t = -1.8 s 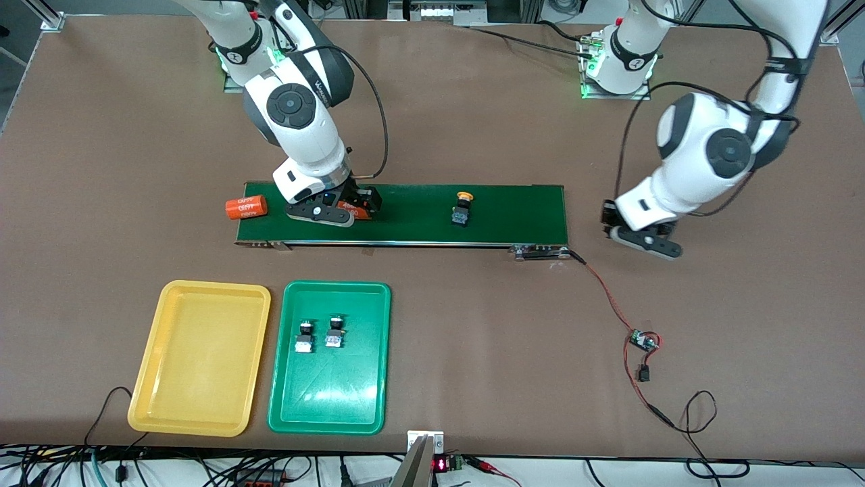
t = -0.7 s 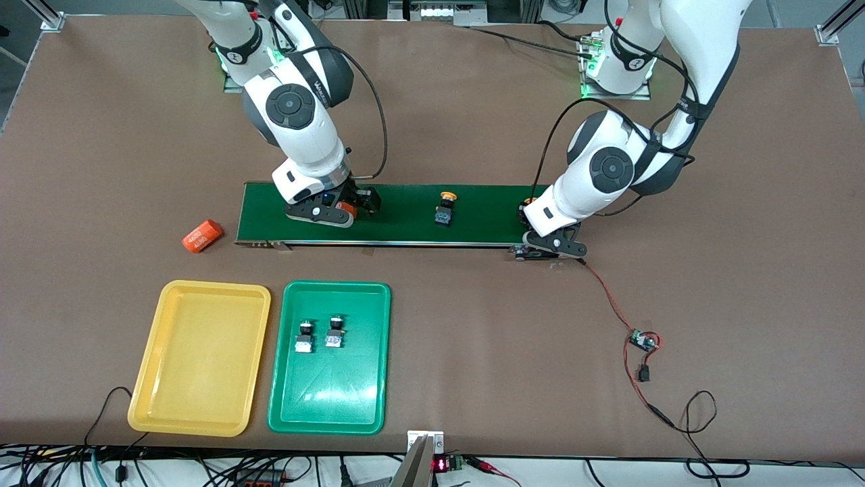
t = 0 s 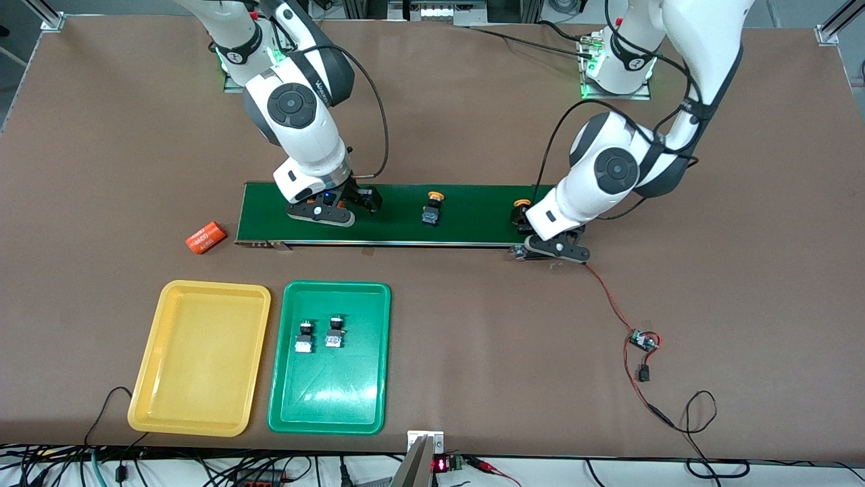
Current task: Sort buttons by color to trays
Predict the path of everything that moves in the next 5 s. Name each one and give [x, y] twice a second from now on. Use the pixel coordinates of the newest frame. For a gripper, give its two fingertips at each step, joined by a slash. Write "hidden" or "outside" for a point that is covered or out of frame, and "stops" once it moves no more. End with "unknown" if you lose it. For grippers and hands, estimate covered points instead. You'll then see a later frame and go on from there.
orange cylinder: hidden [318, 208] [309, 208] [301, 208] [293, 208] [284, 208] [276, 208] [268, 208] [262, 207] [253, 207] [243, 207]
yellow-capped push button: [432, 208] [425, 208] [417, 208] [409, 208] [403, 207] [403, 206] [395, 213] [387, 220] [277, 261] [173, 288] [153, 319]
yellow-capped push button: [522, 215] [515, 216] [507, 216] [500, 215] [492, 215] [484, 215] [475, 215] [467, 215] [459, 215] [450, 215] [441, 215]
robot's left gripper: [517, 226]/[552, 235] [586, 234]/[629, 237] [691, 234]/[737, 227] [732, 211]/[784, 208] [734, 214]/[784, 210] [739, 216]/[792, 212] [748, 204]/[804, 203] stops
robot's right gripper: [331, 208]/[369, 214] [349, 200]/[387, 204] [368, 206]/[406, 210] [370, 212]/[407, 217] [375, 211]/[411, 215] [375, 209]/[408, 213] [381, 213]/[399, 215] [367, 227]/[383, 229] [260, 271]/[278, 272] [161, 291]/[179, 290] [147, 329]/[164, 327]

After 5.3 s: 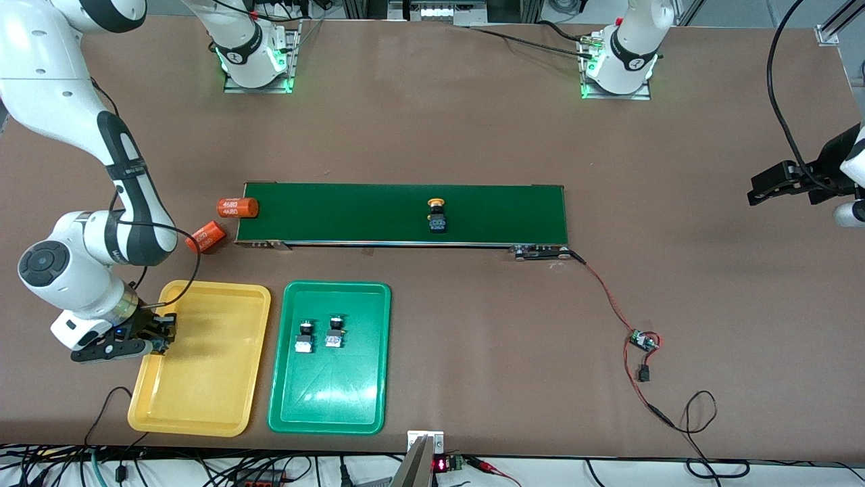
orange cylinder: [238, 207] [209, 206] stops
yellow-capped push button: [437, 215] [427, 215] [419, 215] [410, 215] [401, 215] [393, 215] [385, 214] [377, 213] [370, 212] [356, 218] [311, 246]
robot's left gripper: [751, 200]/[807, 199] [751, 200]/[807, 199] [752, 200]/[807, 199] [751, 201]/[807, 200] [755, 201]/[811, 199] [761, 204]/[816, 201] [763, 205]/[818, 203] [771, 208]/[825, 205] stops
robot's right gripper: [153, 341]/[170, 338] [157, 340]/[174, 338] [151, 341]/[185, 336] [189, 321]/[225, 320] [266, 270]/[304, 273] [331, 238]/[368, 241] [352, 219]/[390, 219] [354, 219]/[389, 218] [357, 219]/[384, 219] [354, 224]/[370, 224] [299, 256]/[318, 257]

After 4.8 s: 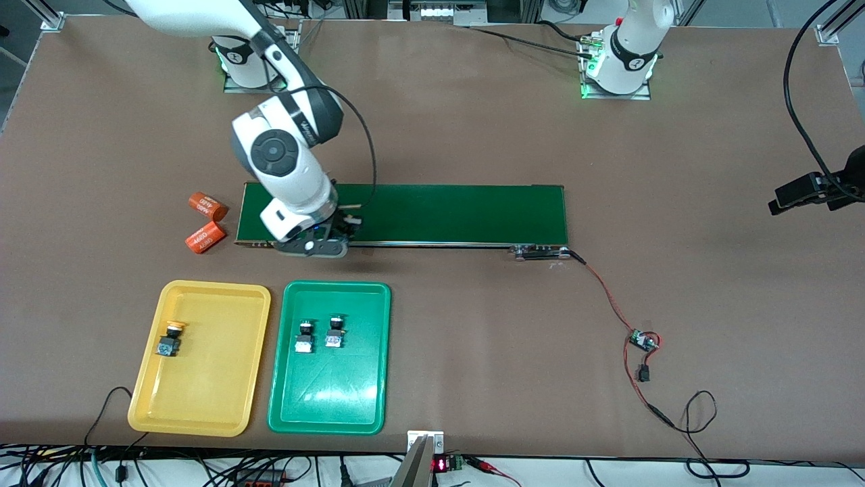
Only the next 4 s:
yellow-capped push button: [342, 225] [277, 276] [231, 317] [214, 330] stops
robot's left gripper: [772, 210]/[825, 206] [769, 210]/[822, 206] [759, 210]/[812, 208] stops
robot's right gripper: [331, 238]/[349, 239] [263, 285]/[281, 286] [215, 322]/[233, 322] [204, 334]/[222, 334] [203, 337]/[227, 337] [193, 330]/[232, 331] [171, 289]/[215, 292] [117, 235]/[167, 239] [76, 170]/[129, 176]

